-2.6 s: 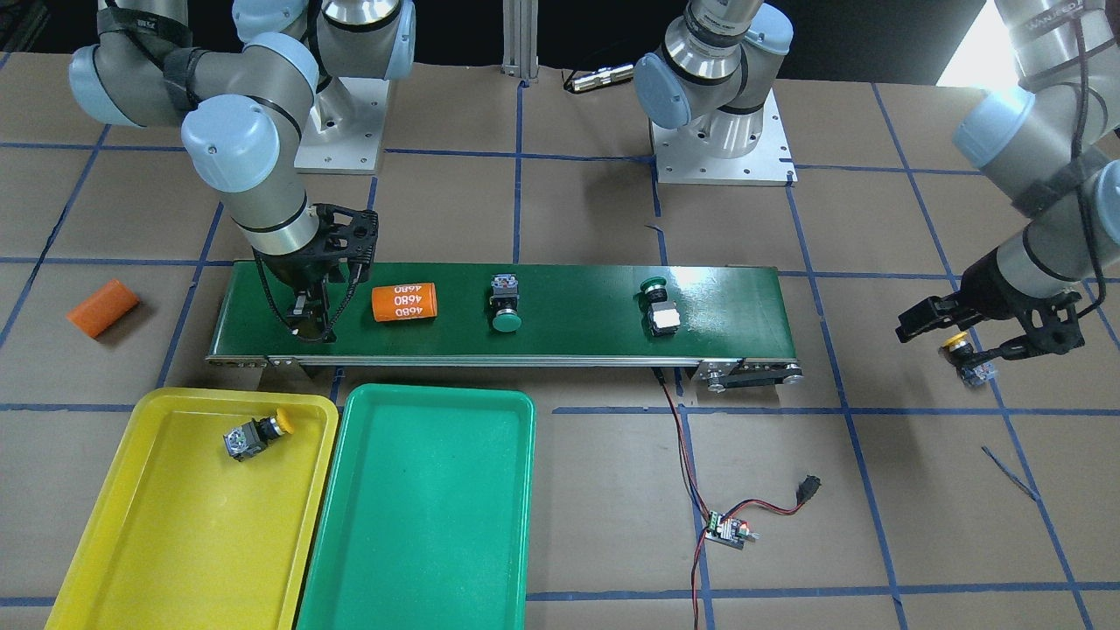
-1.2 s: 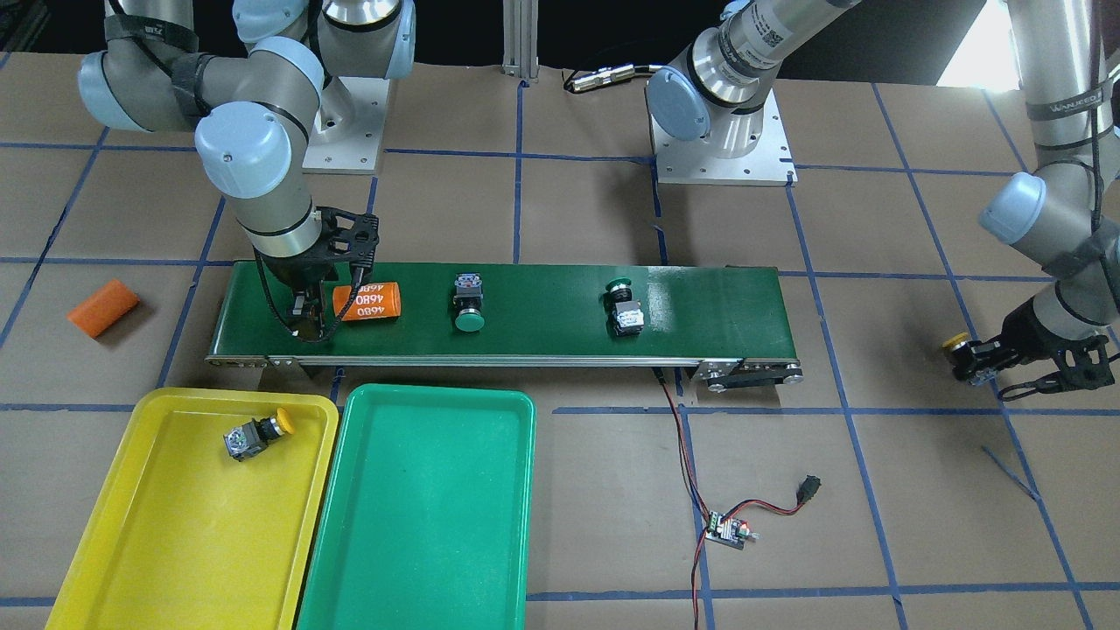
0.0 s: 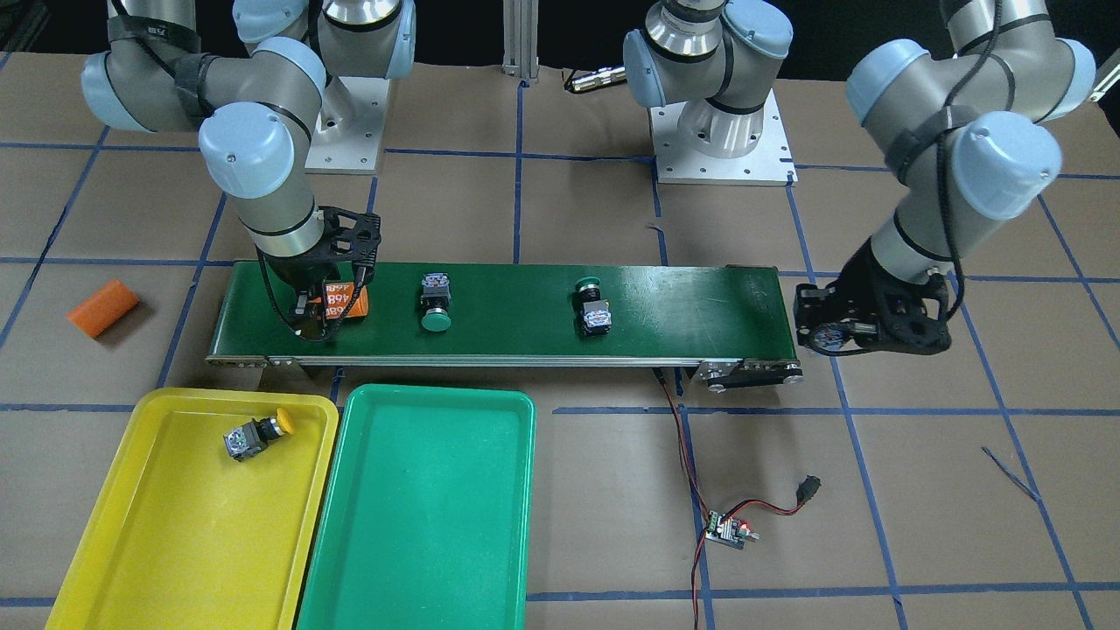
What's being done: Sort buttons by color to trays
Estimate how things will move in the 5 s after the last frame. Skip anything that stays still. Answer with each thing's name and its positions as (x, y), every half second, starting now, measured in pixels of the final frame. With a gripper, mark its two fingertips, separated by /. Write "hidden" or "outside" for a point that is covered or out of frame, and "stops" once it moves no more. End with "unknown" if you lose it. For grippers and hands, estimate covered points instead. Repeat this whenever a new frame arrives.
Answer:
orange cylinder with white print: (338, 301) (322, 306) (307, 310) (292, 311) (277, 312) (263, 313) (248, 313) (229, 316) (191, 330) (153, 344) (131, 354)
green push button: (436, 301) (422, 301) (408, 301) (394, 301) (381, 301) (368, 301) (354, 301) (342, 301) (334, 303) (326, 304) (313, 329)
green push button: (593, 306) (580, 306) (568, 306) (554, 306) (540, 306) (527, 306) (514, 305) (500, 304) (487, 304) (474, 304) (462, 304)
yellow push button: (828, 327) hidden hidden hidden (657, 306) (645, 304) (632, 304) (619, 304) (607, 304) (595, 304) (583, 304)
robot's left gripper: (826, 342)/(796, 339) (701, 316)/(673, 313) (699, 312)/(670, 309) (732, 318)/(670, 312) (780, 273)/(706, 266) (805, 230)/(725, 222) stops
robot's right gripper: (335, 281)/(326, 335) (333, 283)/(323, 337) (324, 290)/(313, 346) (321, 289)/(308, 344) (332, 291)/(295, 342) (341, 299)/(280, 333) (347, 303)/(279, 323) (352, 301)/(284, 315) (353, 306)/(289, 316) (340, 309)/(311, 313) (331, 329)/(307, 330)

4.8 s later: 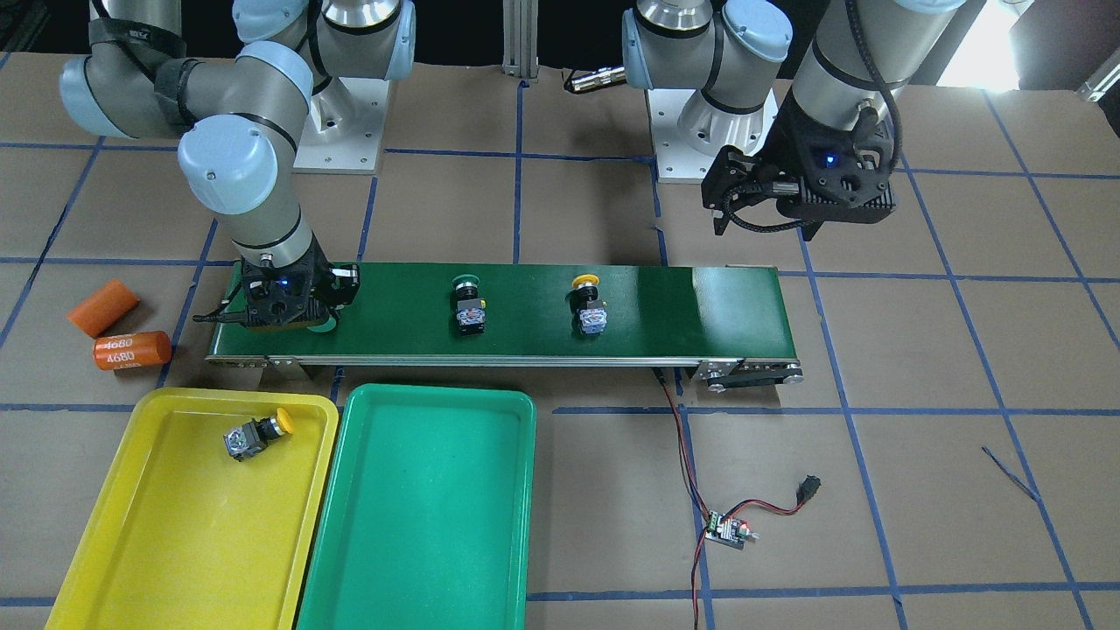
green push button: (322, 304) (303, 359) (331, 417) (365, 476) (383, 508) stops
green push button: (467, 304) (456, 304) (443, 304) (429, 304) (416, 304) (403, 304) (390, 304) (377, 304) (363, 304) (358, 306) (368, 345)
yellow push button: (588, 304) (577, 304) (564, 304) (551, 304) (538, 304) (526, 303) (513, 303) (499, 303) (486, 303) (472, 303) (458, 303)
robot's right gripper: (336, 315)/(313, 318) (322, 366)/(296, 367) (376, 474)/(350, 478) (401, 486)/(352, 495) (391, 426)/(313, 439) (359, 344)/(278, 353) (376, 284)/(305, 292) (388, 283)/(323, 290) (391, 303)/(328, 311) (375, 314)/(345, 317) (376, 329)/(347, 332)

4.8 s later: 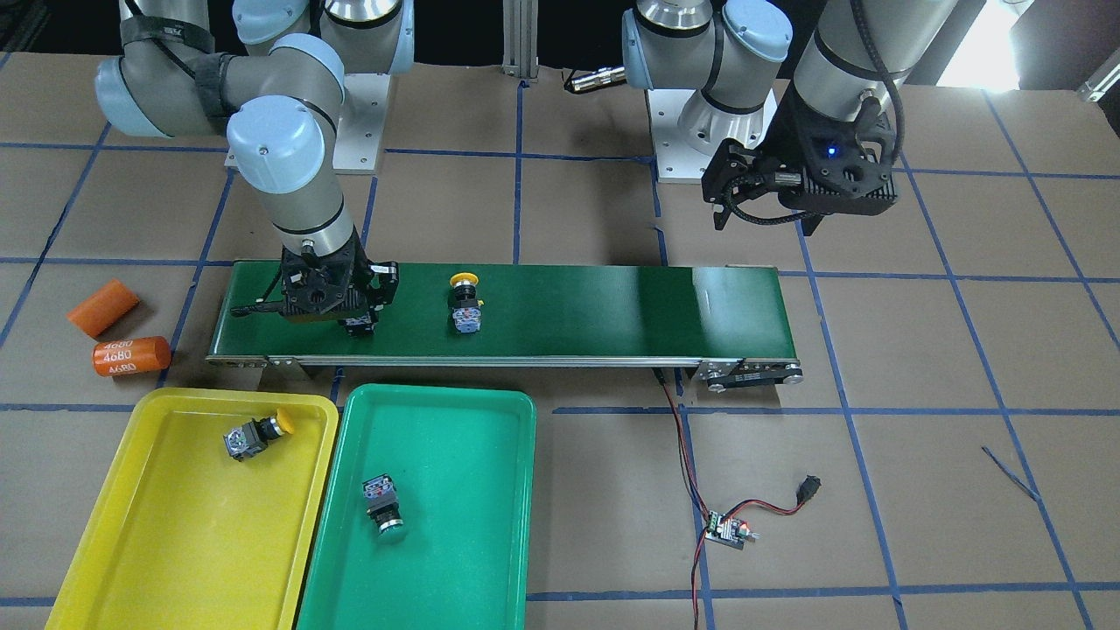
green push button: (357, 306) (382, 393) (406, 474) (424, 490) (443, 506) stops
yellow push button: (464, 303) (451, 303) (438, 303) (424, 303) (409, 303) (395, 303) (382, 303) (371, 303) (362, 303) (331, 352) (294, 414)
robot's right gripper: (375, 317)/(347, 319) (380, 383)/(349, 386) (416, 462)/(381, 467) (433, 463)/(361, 476) (403, 395)/(329, 403) (385, 332)/(312, 336) (390, 297)/(322, 301) (392, 298)/(327, 302) (379, 304)/(344, 306) (375, 319)/(345, 321) (338, 396)/(306, 401)

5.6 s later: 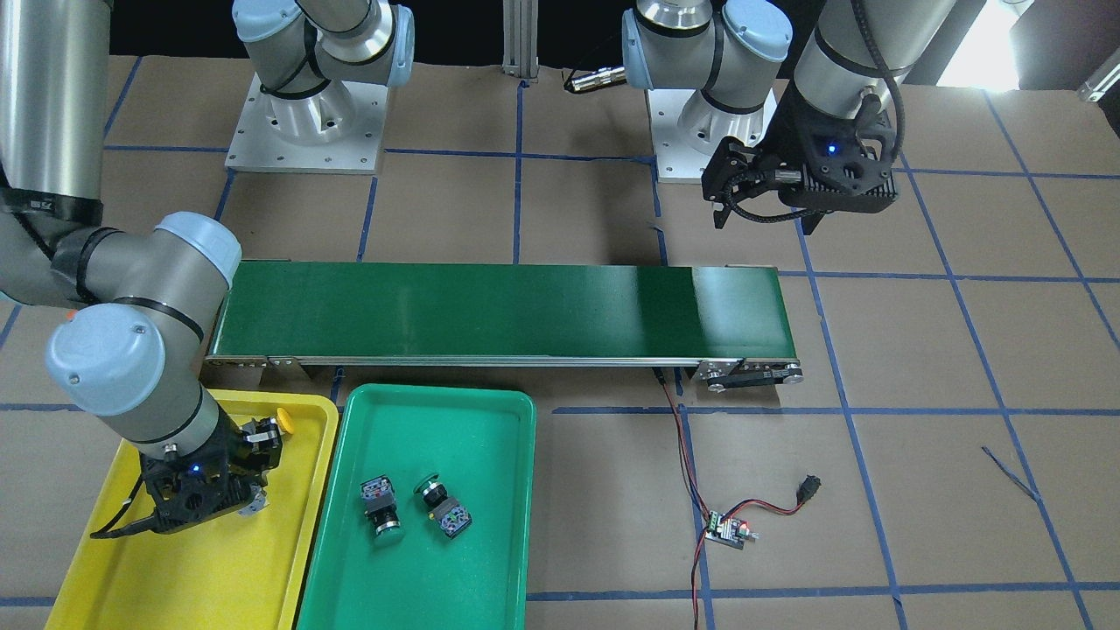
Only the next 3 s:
robot's right gripper: (262, 478)/(229, 490) (250, 484)/(215, 498) (271, 439)/(192, 467) (304, 350)/(217, 369) (324, 240)/(232, 247) (343, 200)/(253, 201) (344, 202)/(256, 201)

